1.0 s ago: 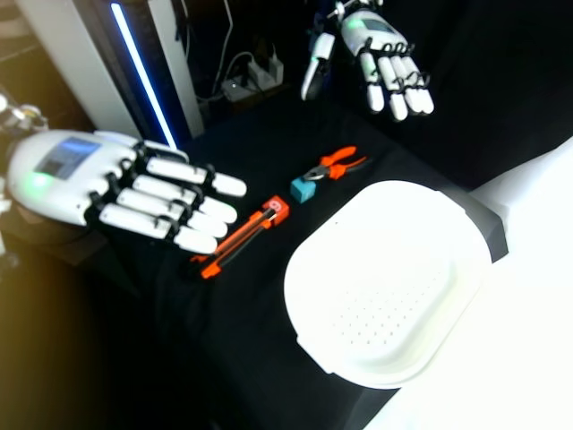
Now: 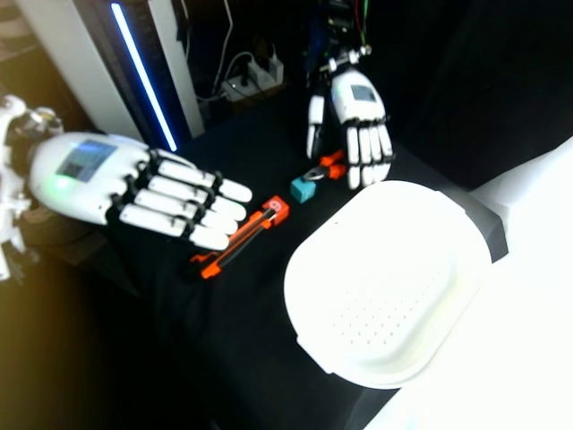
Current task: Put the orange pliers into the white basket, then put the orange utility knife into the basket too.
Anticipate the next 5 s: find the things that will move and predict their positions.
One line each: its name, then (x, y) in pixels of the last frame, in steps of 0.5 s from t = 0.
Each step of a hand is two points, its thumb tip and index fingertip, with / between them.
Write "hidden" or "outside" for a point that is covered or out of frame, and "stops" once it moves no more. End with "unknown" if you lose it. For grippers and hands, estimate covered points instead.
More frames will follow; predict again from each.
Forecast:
orange pliers: (336, 166) (331, 151) (375, 130) (403, 168) (382, 232) (372, 254) stops
orange and black utility knife: (229, 245) (229, 245) (229, 245) (229, 245) (229, 245) (229, 245) (229, 245) (220, 239) (246, 232) (296, 224) (360, 258)
left robot hand: (195, 169)/(249, 195) (194, 171)/(247, 199) (194, 171)/(247, 200) (199, 175)/(251, 195) (197, 179)/(248, 195) (200, 177)/(251, 192) (235, 213)/(273, 225) (231, 216)/(258, 235) (267, 209)/(293, 231) (329, 193)/(360, 218) (374, 235)/(407, 246)
right robot hand: (311, 155)/(354, 186) (307, 156)/(345, 170) (352, 157)/(396, 154) (377, 194)/(424, 204) (350, 238)/(393, 264) (337, 211)/(415, 264) (364, 119)/(424, 133) (361, 111)/(423, 124) (357, 107)/(421, 121) (353, 106)/(418, 120) (351, 107)/(412, 125)

